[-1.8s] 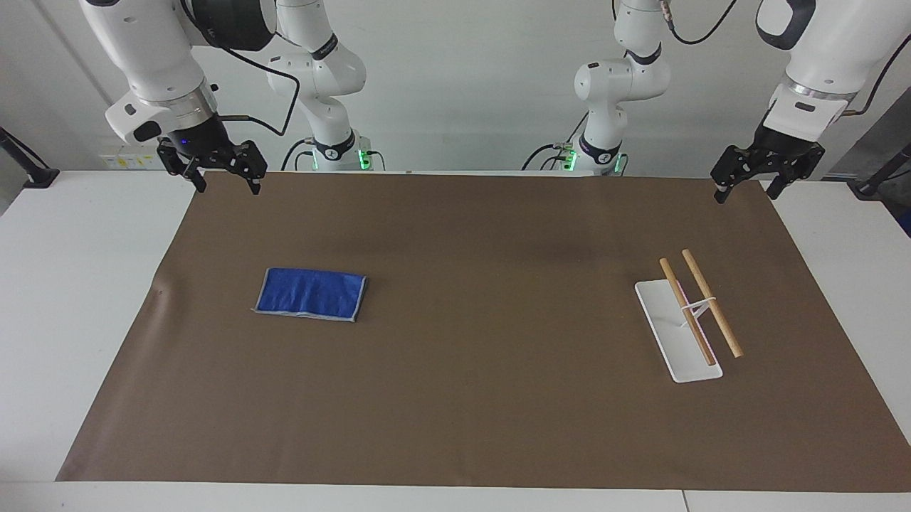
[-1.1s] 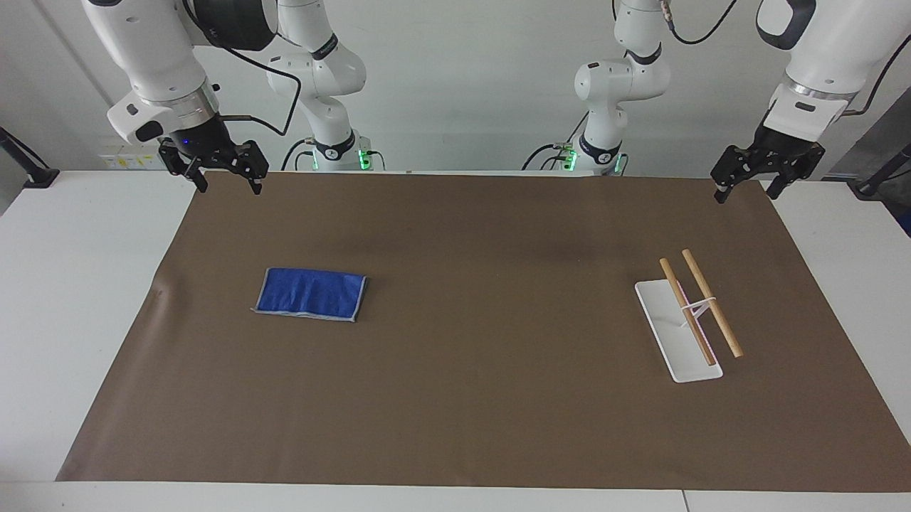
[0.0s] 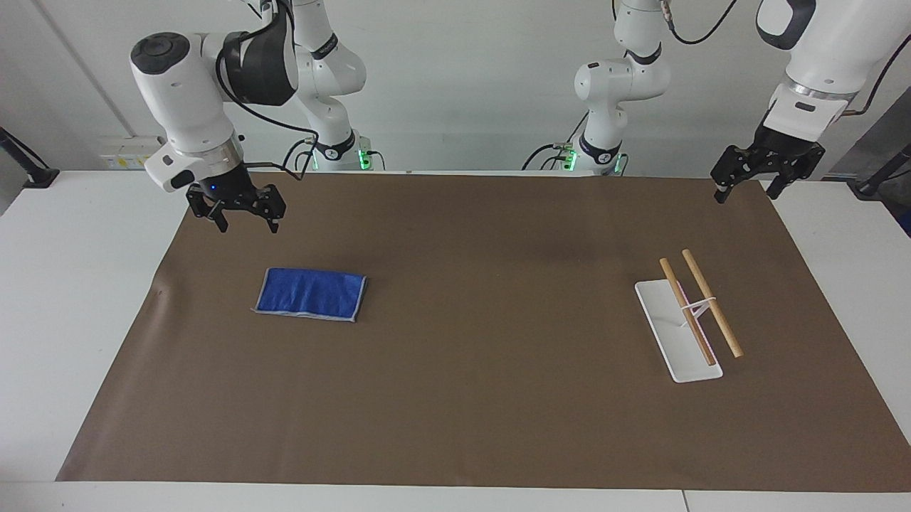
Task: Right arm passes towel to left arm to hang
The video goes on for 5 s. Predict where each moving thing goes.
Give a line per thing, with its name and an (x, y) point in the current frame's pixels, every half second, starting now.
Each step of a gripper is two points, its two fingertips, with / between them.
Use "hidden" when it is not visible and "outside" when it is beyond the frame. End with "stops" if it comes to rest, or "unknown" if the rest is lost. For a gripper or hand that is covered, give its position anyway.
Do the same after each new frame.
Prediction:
blue towel: (310, 294) (310, 294) (310, 294) (313, 296) (326, 300) (351, 302) (381, 297) (430, 287) (474, 278) (497, 272) (513, 267)
robot's left gripper: (723, 200)/(771, 196) (723, 200)/(771, 196) (723, 200)/(771, 196) (723, 200)/(771, 196) (723, 200)/(771, 196) (723, 200)/(771, 196) (723, 200)/(771, 196) (713, 199)/(762, 195) (670, 200)/(709, 196) (633, 240)/(643, 229) (585, 267)/(583, 254)
robot's right gripper: (229, 234)/(275, 234) (270, 290)/(311, 290) (284, 297)/(321, 297) (291, 299)/(318, 299) (310, 300)/(313, 300) (325, 296)/(328, 296) (365, 290)/(367, 289) (407, 278)/(408, 278) (464, 269)/(464, 269) (473, 265)/(473, 266) (495, 262)/(494, 263)

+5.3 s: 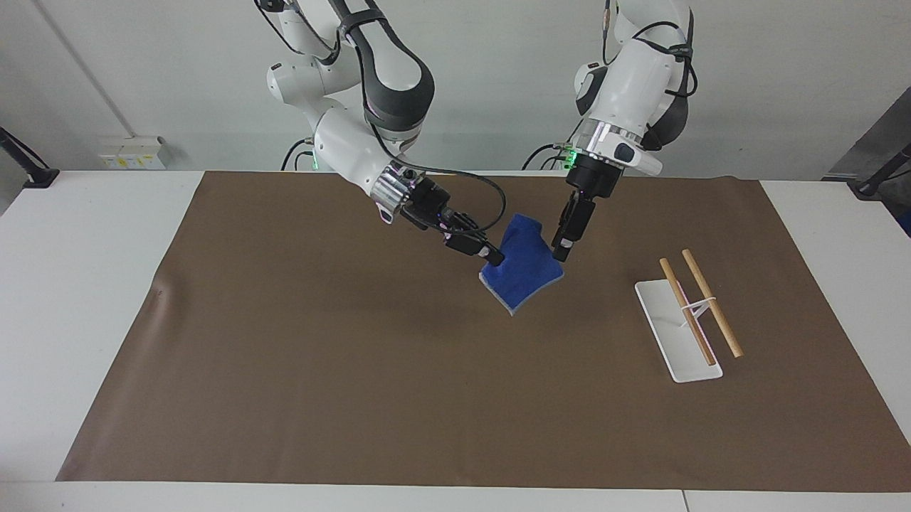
blue towel: (521, 265) (525, 263) (527, 265) (527, 266) (527, 266) (528, 266) (560, 284) (641, 310) (690, 317) (708, 316) (724, 314)
robot's left gripper: (560, 259)/(557, 248) (539, 267)/(537, 258) (555, 277)/(554, 272) (566, 284)/(567, 282) (557, 282)/(559, 277) (557, 281)/(557, 281) (577, 288)/(577, 288) (667, 308)/(666, 308) (739, 315)/(739, 315) (760, 312)/(759, 311) (784, 308)/(783, 307)
robot's right gripper: (500, 260)/(500, 261) (505, 258)/(505, 259) (505, 259)/(505, 260) (505, 259)/(505, 260) (505, 259)/(505, 260) (505, 259)/(505, 260) (501, 260)/(500, 266) (443, 290)/(463, 291) (356, 313)/(395, 312) (304, 287)/(350, 289) (257, 216)/(304, 223)

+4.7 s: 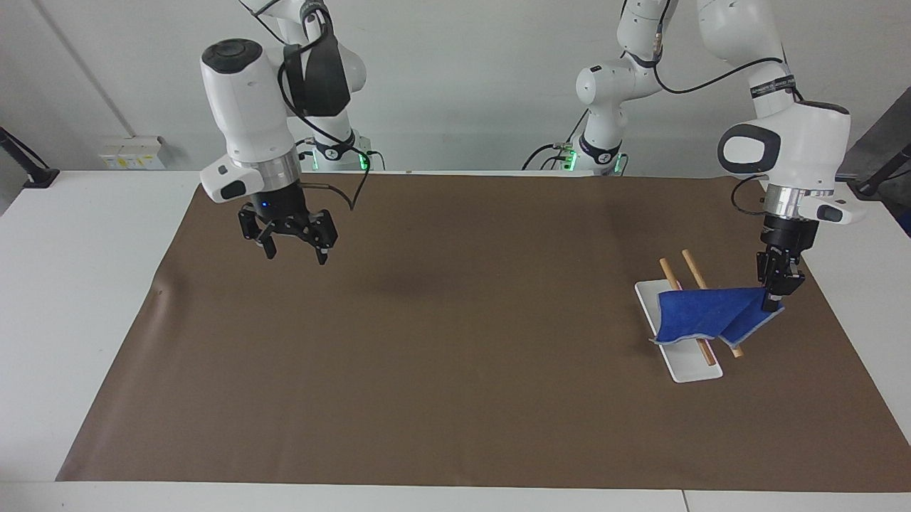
blue towel: (715, 316) (730, 313) (711, 316) (700, 319) stops
robot's left gripper: (770, 310)/(769, 310) (790, 306)/(790, 305) (763, 298)/(762, 297) (734, 293)/(733, 292) (739, 294)/(735, 280) (727, 286)/(738, 273) (730, 238)/(756, 227) (712, 196)/(754, 187) (712, 192)/(758, 183) (721, 201)/(768, 191) (708, 200)/(756, 191)
robot's right gripper: (276, 258)/(324, 263) (246, 197)/(292, 205) (210, 180)/(259, 185) (208, 180)/(257, 185) (203, 180)/(251, 184) (205, 180)/(253, 184) stops

